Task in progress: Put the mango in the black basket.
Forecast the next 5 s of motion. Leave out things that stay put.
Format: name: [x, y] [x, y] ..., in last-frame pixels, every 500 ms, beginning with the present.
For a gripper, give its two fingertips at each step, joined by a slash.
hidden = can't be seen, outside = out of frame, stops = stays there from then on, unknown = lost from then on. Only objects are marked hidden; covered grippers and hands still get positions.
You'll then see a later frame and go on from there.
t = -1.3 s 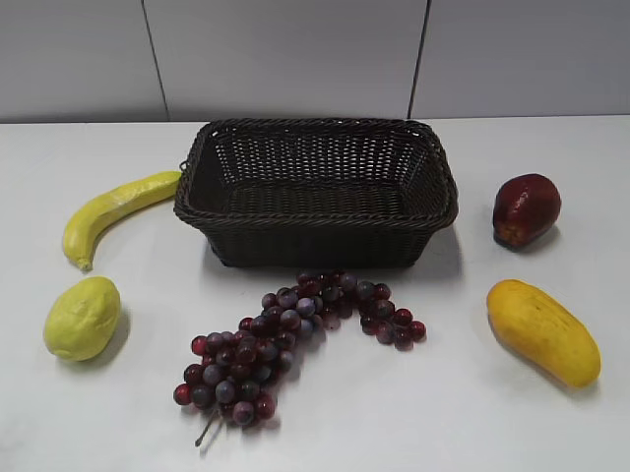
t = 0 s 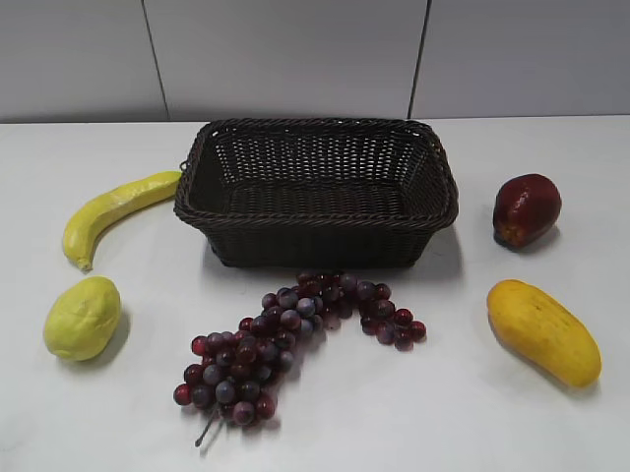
orange-yellow mango: [544, 332] [544, 332] [544, 332] [543, 334] [544, 260] [451, 144] [394, 139] [368, 179] [360, 191] stops
robot's right gripper: outside [605, 259]/outside [515, 310]/[565, 283] [495, 342]/[539, 319] [498, 308]/[539, 287] [410, 108]/[456, 93] [327, 178]/[365, 161] [325, 191]/[365, 170] [408, 72]/[459, 45] [529, 103]/[592, 79] outside

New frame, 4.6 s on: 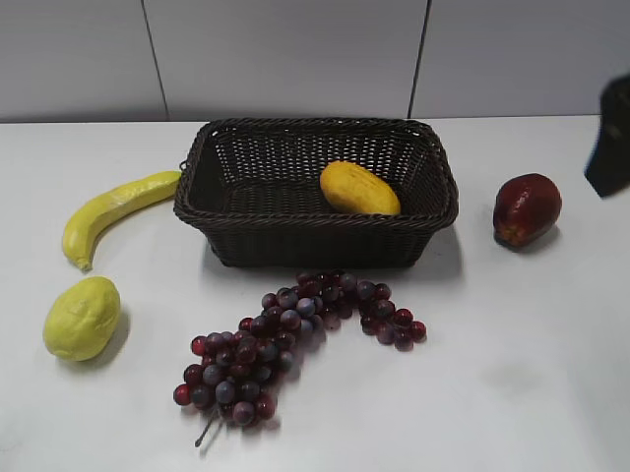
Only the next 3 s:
robot's right gripper: [580, 166]/outside outside outside outside outside outside outside

